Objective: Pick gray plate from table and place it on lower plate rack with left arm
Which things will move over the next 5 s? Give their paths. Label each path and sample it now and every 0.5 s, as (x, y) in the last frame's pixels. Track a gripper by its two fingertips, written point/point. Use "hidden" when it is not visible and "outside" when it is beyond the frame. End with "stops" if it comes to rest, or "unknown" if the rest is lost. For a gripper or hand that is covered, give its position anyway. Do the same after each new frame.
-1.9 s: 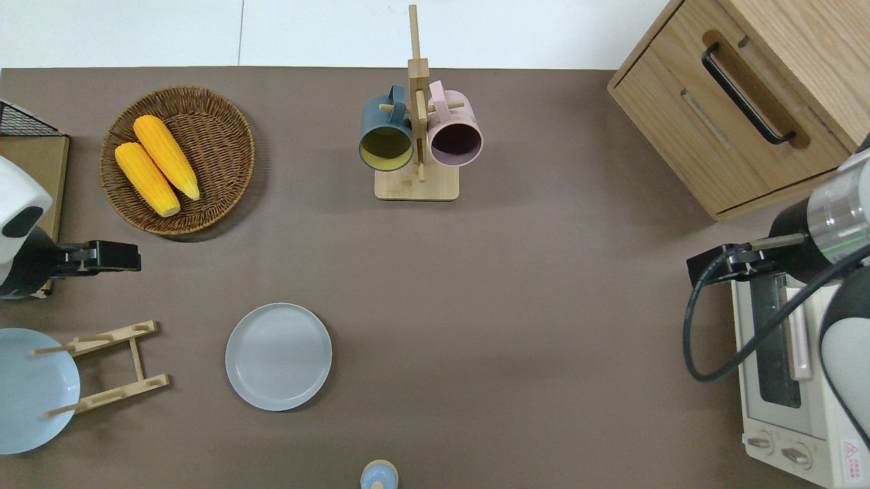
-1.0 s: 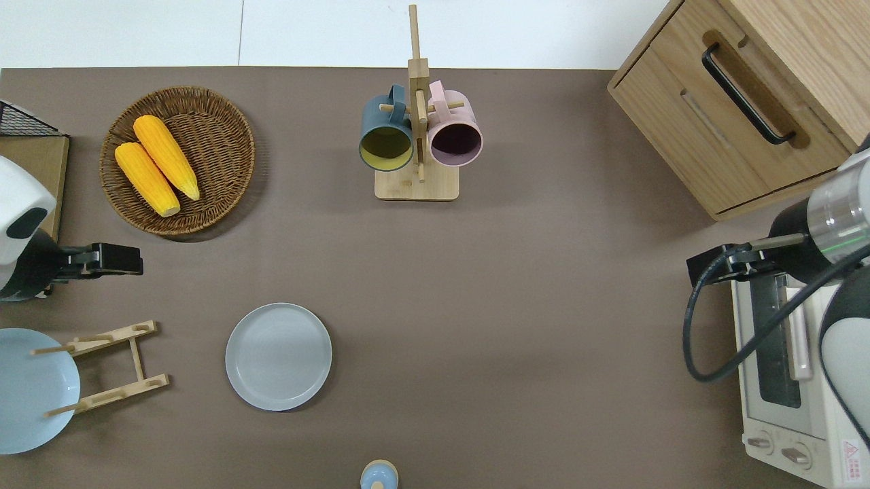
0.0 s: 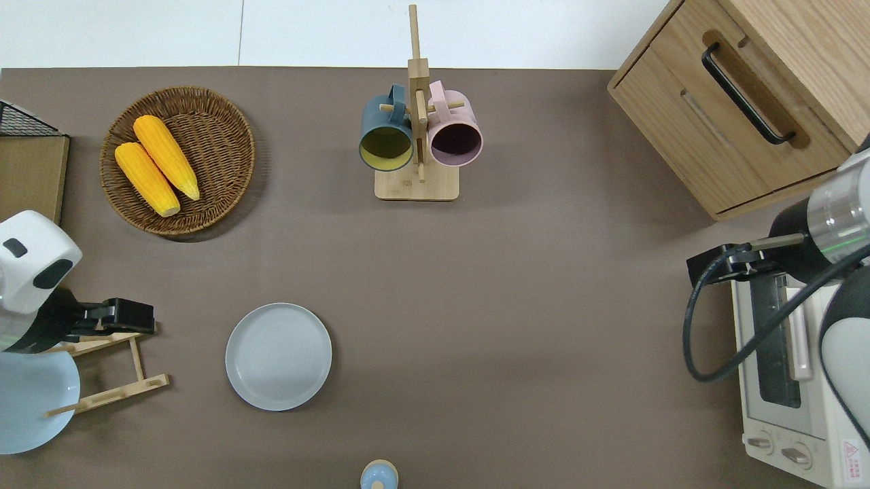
gray plate: (279, 356) (279, 356) (279, 356) (279, 356) (279, 356) (279, 356) (279, 355) (281, 352) (282, 349) (270, 340) (249, 327)
robot's left gripper: (150, 332)/(81, 341) (179, 327)/(116, 338) (217, 331)/(160, 339) (243, 342)/(191, 348) (254, 346)/(205, 352) (257, 348)/(210, 354) (240, 351)/(232, 352) (241, 351)/(233, 351) (238, 350)/(236, 351) (227, 339)/(225, 339) (197, 322)/(195, 322)

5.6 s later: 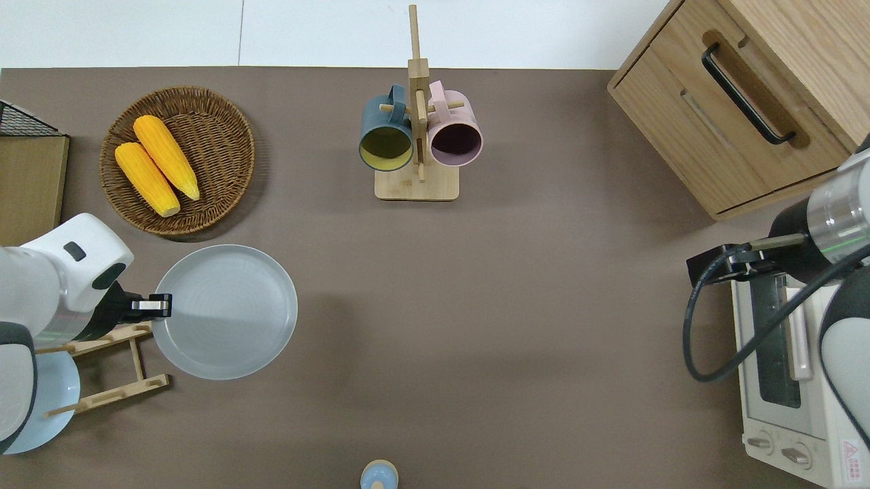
gray plate: (224, 311) (169, 327) (113, 338) (55, 356) (65, 361) (74, 366) (86, 368) (96, 365) stops
robot's left gripper: (159, 314)/(157, 314) (98, 324)/(95, 324) (6, 338)/(3, 338) outside outside (12, 370)/(10, 370) (41, 365)/(35, 365) (68, 363)/(10, 363) (89, 355)/(26, 358) (146, 333)/(81, 342) (183, 306)/(122, 319)

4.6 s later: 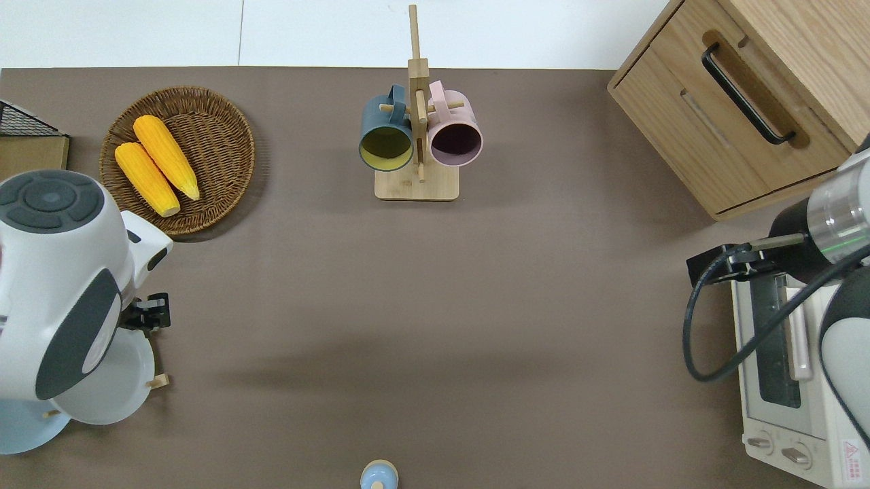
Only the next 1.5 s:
robot's left gripper: (157, 329)/(93, 340) (185, 298)/(120, 312) (158, 246)/(86, 263) (156, 241)/(83, 257)

